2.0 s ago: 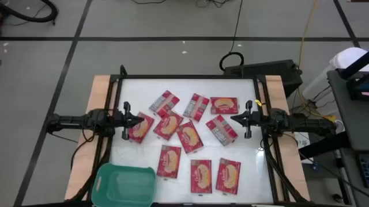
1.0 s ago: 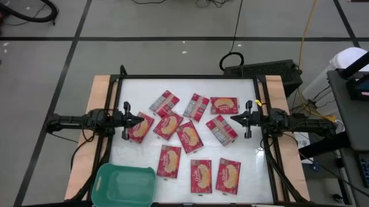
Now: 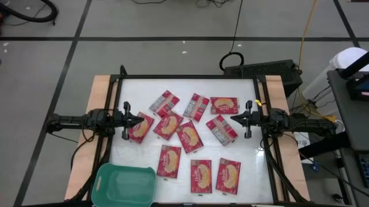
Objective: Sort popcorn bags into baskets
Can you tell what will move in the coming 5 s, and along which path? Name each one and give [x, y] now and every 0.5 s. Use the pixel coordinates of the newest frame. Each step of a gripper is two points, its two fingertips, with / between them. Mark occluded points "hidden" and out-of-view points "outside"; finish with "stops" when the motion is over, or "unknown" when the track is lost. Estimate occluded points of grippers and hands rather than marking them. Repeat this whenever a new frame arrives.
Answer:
robot's left gripper: [145, 119]/[145, 120] [145, 119]/[145, 120] [145, 119]/[145, 120] [145, 119]/[145, 120] [145, 119]/[145, 120] [144, 118]/[144, 119] [135, 111]/[135, 112] [124, 95]/[124, 96] [141, 102]/[141, 103] [151, 103]/[151, 104] [152, 106]/[152, 107]
robot's right gripper: [229, 119]/[229, 119] [229, 119]/[229, 119] [229, 119]/[229, 119] [229, 119]/[229, 119] [229, 119]/[229, 119] [229, 119]/[229, 119] [229, 119]/[229, 119] [229, 119]/[229, 119] [228, 124]/[228, 124] [228, 124]/[228, 124] [225, 111]/[225, 111]

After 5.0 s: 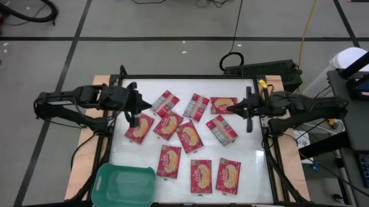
red popcorn bag: [168, 125] [168, 125] [168, 125] [169, 124] [172, 125] [176, 123] [177, 122] [179, 123] stops
robot's left gripper: [152, 106]/[152, 107] [155, 117]/[156, 121] [150, 127]/[152, 134] [152, 126]/[154, 135] [158, 131]/[158, 133] [161, 122]/[161, 122] [163, 119]/[163, 119] [169, 119]/[169, 119] [169, 119]/[169, 119] [172, 117]/[172, 117] [171, 113]/[171, 114]
robot's right gripper: [225, 111]/[225, 111] [214, 124]/[215, 124] [212, 128]/[212, 128] [213, 133]/[213, 132] [212, 132]/[212, 132] [203, 126]/[203, 126] [191, 117]/[192, 113] [189, 118]/[190, 110] [187, 115]/[188, 108] [189, 114]/[189, 107] [189, 123]/[189, 121]

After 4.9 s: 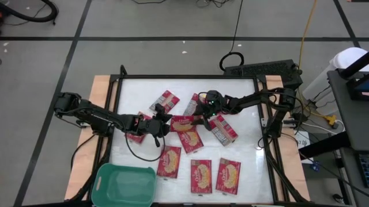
red popcorn bag: [183, 124] [179, 122] [179, 123] [178, 123] [177, 118] [175, 111] [176, 105] [178, 102] [180, 100] [182, 98] [185, 102]
robot's left gripper: [172, 115]/[172, 115] [164, 110]/[165, 115] [164, 114]/[166, 124] [170, 121]/[173, 132] [172, 118]/[172, 120] [164, 107]/[165, 108] [172, 108]/[172, 109] [173, 102]/[173, 102] [177, 103]/[177, 103] [177, 104]/[178, 107] [164, 109]/[170, 116]
robot's right gripper: [190, 124]/[189, 120] [188, 121]/[188, 121] [187, 123]/[187, 123] [186, 123]/[185, 122] [186, 113]/[187, 111] [186, 109]/[188, 105] [185, 106]/[187, 104] [185, 100]/[187, 99] [187, 95]/[188, 95] [189, 91]/[189, 90] [191, 98]/[191, 98]

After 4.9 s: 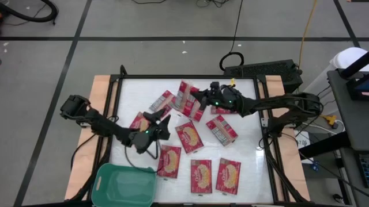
red popcorn bag: [186, 98] [182, 117] [176, 131] [171, 132] [168, 133] [161, 139] [153, 145] [149, 149] [148, 150] [147, 151] [143, 158]
robot's left gripper: [166, 109]/[171, 115] [165, 113]/[166, 120] [166, 114]/[166, 125] [169, 126]/[168, 132] [167, 128]/[167, 129] [151, 132]/[151, 133] [143, 141]/[143, 142] [138, 145]/[138, 146] [137, 144]/[137, 145] [133, 141]/[130, 152] [125, 123]/[122, 135]
robot's right gripper: [190, 93]/[191, 93] [188, 112]/[188, 112] [172, 125]/[173, 124] [169, 129]/[170, 128] [169, 126]/[170, 123] [177, 143]/[178, 133] [173, 153]/[176, 142] [158, 157]/[161, 145] [154, 147]/[155, 143] [156, 152]/[156, 152] [153, 157]/[153, 156]

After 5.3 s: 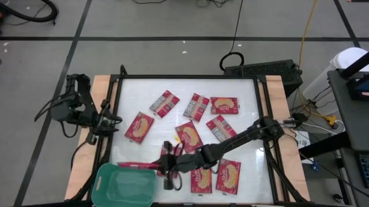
red popcorn bag: [140, 166] [127, 173] [128, 171] [128, 167] [128, 164] [127, 167] [126, 172] [126, 178] [128, 176] stops
robot's left gripper: [123, 122]/[120, 131] [123, 127]/[120, 134] [124, 142]/[120, 149] [127, 156]/[122, 168] [128, 160]/[125, 171] [123, 162]/[123, 163] [117, 179]/[117, 180] [120, 177]/[120, 179] [122, 169]/[122, 171] [124, 171]/[123, 173] [124, 172]/[123, 174]
robot's right gripper: [147, 166]/[147, 166] [137, 173]/[137, 172] [138, 170]/[138, 170] [138, 165]/[139, 165] [138, 162]/[138, 161] [138, 163]/[138, 162] [140, 172]/[141, 163] [144, 172]/[144, 163] [146, 168]/[146, 159] [149, 166]/[149, 158] [150, 166]/[150, 158]

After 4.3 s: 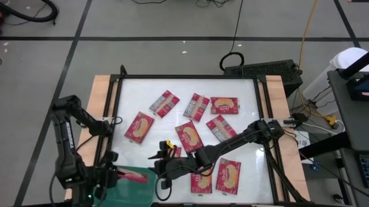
red popcorn bag: [130, 175] [129, 175] [128, 175] [127, 173] [127, 170] [128, 168] [128, 172] [128, 178] [129, 184] stops
robot's left gripper: [125, 173]/[124, 175] [124, 173]/[123, 175] [125, 172]/[124, 174] [124, 171]/[123, 175] [125, 171]/[125, 175] [127, 153]/[127, 156] [129, 170]/[128, 174] [131, 158]/[131, 161] [129, 176]/[128, 180] [131, 154]/[130, 158] [130, 131]/[130, 135]
robot's right gripper: [149, 166]/[149, 158] [150, 166]/[150, 158] [150, 166]/[150, 158] [150, 166]/[150, 158] [150, 166]/[150, 158] [151, 166]/[151, 158] [152, 166]/[152, 157] [152, 166]/[152, 157] [152, 166]/[152, 157] [160, 152]/[159, 144] [158, 122]/[158, 114]

